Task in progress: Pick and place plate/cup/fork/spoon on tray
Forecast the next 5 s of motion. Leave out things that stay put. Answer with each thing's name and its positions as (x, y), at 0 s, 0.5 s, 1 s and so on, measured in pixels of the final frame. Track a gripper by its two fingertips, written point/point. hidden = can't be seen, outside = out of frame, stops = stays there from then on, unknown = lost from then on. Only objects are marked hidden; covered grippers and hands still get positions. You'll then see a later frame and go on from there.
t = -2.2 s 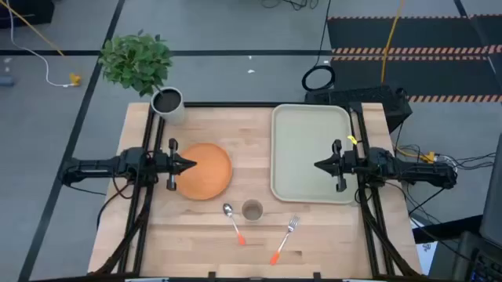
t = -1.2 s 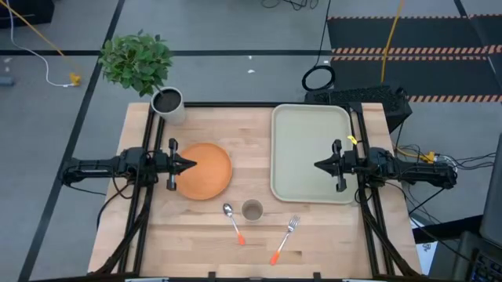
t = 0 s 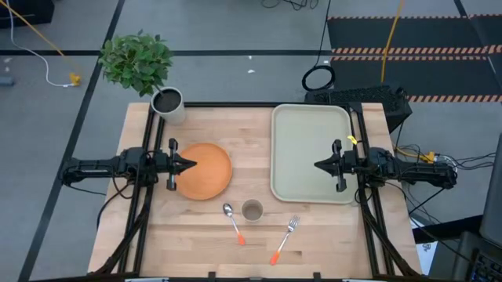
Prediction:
beige cup: (252, 210) (252, 210) (252, 210) (252, 210) (252, 210) (252, 210) (252, 210) (262, 197) (276, 181) (286, 174) (295, 174)
robot's left gripper: (197, 164)/(197, 165) (197, 164)/(197, 164) (193, 158)/(192, 159) (207, 159)/(207, 161) (238, 191)/(236, 198) (248, 212)/(245, 220) (248, 213)/(244, 221) (248, 217)/(248, 218) (267, 195)/(266, 195) (289, 184)/(289, 184) (293, 183)/(293, 184)
robot's right gripper: (314, 167)/(314, 167) (314, 167)/(314, 167) (313, 165)/(313, 165) (314, 160)/(314, 160) (314, 156)/(314, 156) (314, 157)/(314, 157) (314, 156)/(314, 156) (314, 156)/(314, 156) (314, 156)/(314, 156) (316, 168)/(316, 168) (325, 158)/(325, 158)

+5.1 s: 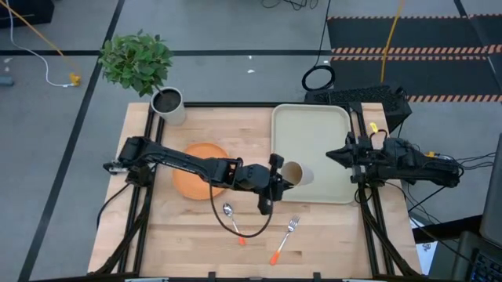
beige cup: (296, 174) (290, 177) (283, 180) (282, 182) (287, 183) stops
orange plate: (202, 171) (202, 171) (202, 171) (202, 171) (202, 171) (202, 171) (202, 171) (202, 171) (202, 170) (225, 159) (241, 147)
robot's left gripper: (293, 185)/(293, 185) (285, 190)/(285, 190) (280, 191)/(280, 192) (280, 191)/(279, 193) (284, 191)/(283, 193) (279, 184)/(278, 187) (239, 197)/(239, 200) (215, 195)/(219, 202) (212, 191)/(215, 196) (223, 187)/(223, 187) (241, 169)/(241, 170)
robot's right gripper: (327, 154)/(327, 154) (318, 151)/(318, 151) (309, 154)/(309, 154) (308, 158)/(308, 158) (308, 158)/(308, 158) (305, 158)/(305, 158) (295, 166)/(295, 166) (282, 178)/(282, 178) (281, 176)/(281, 176) (280, 176)/(280, 176) (266, 170)/(266, 170)

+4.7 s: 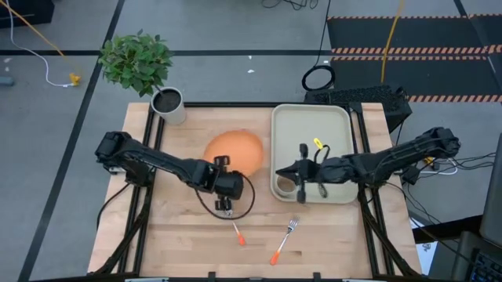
orange plate: (234, 155) (246, 142) (250, 141) (253, 141) (272, 136) (302, 130) (309, 145) (307, 154) (306, 157) stops
robot's left gripper: (233, 182)/(233, 182) (240, 169)/(240, 169) (240, 170)/(240, 171) (241, 169)/(241, 170) (250, 158)/(250, 168) (246, 162)/(246, 176) (248, 164)/(249, 178) (251, 163)/(252, 177) stops
robot's right gripper: (276, 172)/(276, 172) (263, 172)/(264, 169) (261, 173)/(261, 164) (263, 168)/(263, 167) (271, 158)/(271, 158) (294, 152)/(294, 152) (301, 169)/(301, 169) (300, 176)/(300, 176) (301, 182)/(301, 182) (302, 186)/(302, 184) (303, 187)/(305, 180)

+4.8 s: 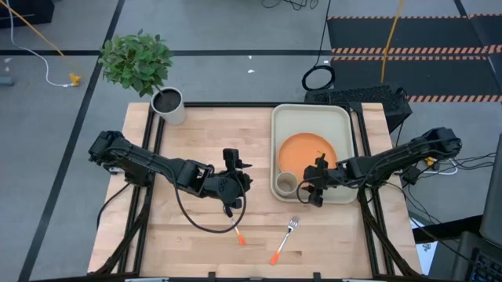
fork with orange handle: (285, 240) (285, 240) (285, 240) (285, 240) (286, 241) (286, 238) (284, 227) (280, 214) (276, 202) (276, 195) (270, 190)
robot's left gripper: (252, 165)/(252, 179) (254, 181)/(252, 195) (257, 189)/(254, 203) (258, 187)/(255, 201) (258, 185)/(256, 199) (259, 184)/(257, 199) (268, 182)/(268, 197) (280, 176)/(281, 196) (286, 181)/(287, 195) (288, 182)/(289, 185) (283, 178)/(283, 178)
robot's right gripper: (302, 188)/(303, 181) (305, 197)/(306, 190) (302, 217)/(304, 211) (297, 219)/(300, 212) (295, 218)/(296, 214) (295, 217)/(295, 217) (296, 204)/(296, 204) (295, 194)/(295, 194) (293, 186)/(293, 186) (291, 182)/(291, 182) (294, 184)/(295, 178)

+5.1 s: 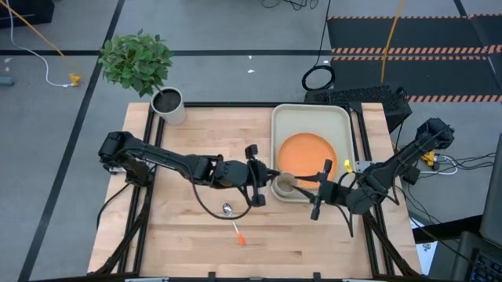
fork with orange handle: (266, 186) (275, 185) (280, 186) (281, 187) (283, 188) (284, 190) (284, 196) (285, 196) (284, 188) (284, 180) (285, 174)
robot's left gripper: (280, 174)/(280, 174) (280, 170)/(281, 170) (283, 172)/(283, 172) (284, 173)/(284, 173) (284, 174)/(284, 174) (280, 178)/(284, 187) (274, 195)/(275, 206) (273, 184)/(274, 198) (273, 183)/(273, 184) (271, 167)/(271, 167) (270, 158)/(270, 158)
robot's right gripper: (294, 185)/(296, 177) (282, 188)/(287, 175) (276, 184)/(281, 175) (275, 186)/(277, 179) (276, 182)/(276, 182) (282, 183)/(282, 182) (279, 193)/(279, 193) (278, 193)/(278, 193) (277, 189)/(277, 189) (282, 177)/(286, 169) (281, 171)/(288, 164)

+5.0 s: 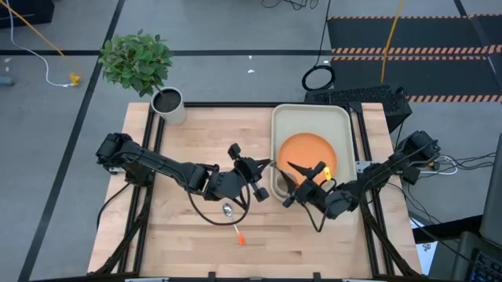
fork with orange handle: (285, 174) (287, 167) (289, 172) (289, 171) (289, 170) (287, 156) (289, 131) (301, 122) (309, 123) (311, 126) (311, 127)
robot's left gripper: (270, 158)/(270, 158) (269, 154)/(269, 154) (270, 158)/(270, 158) (270, 158)/(271, 158) (269, 159)/(274, 167) (250, 147)/(255, 159) (238, 148)/(243, 160) stops
robot's right gripper: (281, 171)/(288, 164) (282, 171)/(287, 165) (285, 169)/(288, 167) (287, 168)/(287, 168) (286, 168)/(286, 168) (288, 154)/(288, 154) (282, 129)/(282, 129) (301, 119)/(301, 119) (305, 123)/(305, 123) (306, 126)/(306, 126) (307, 128)/(307, 128)

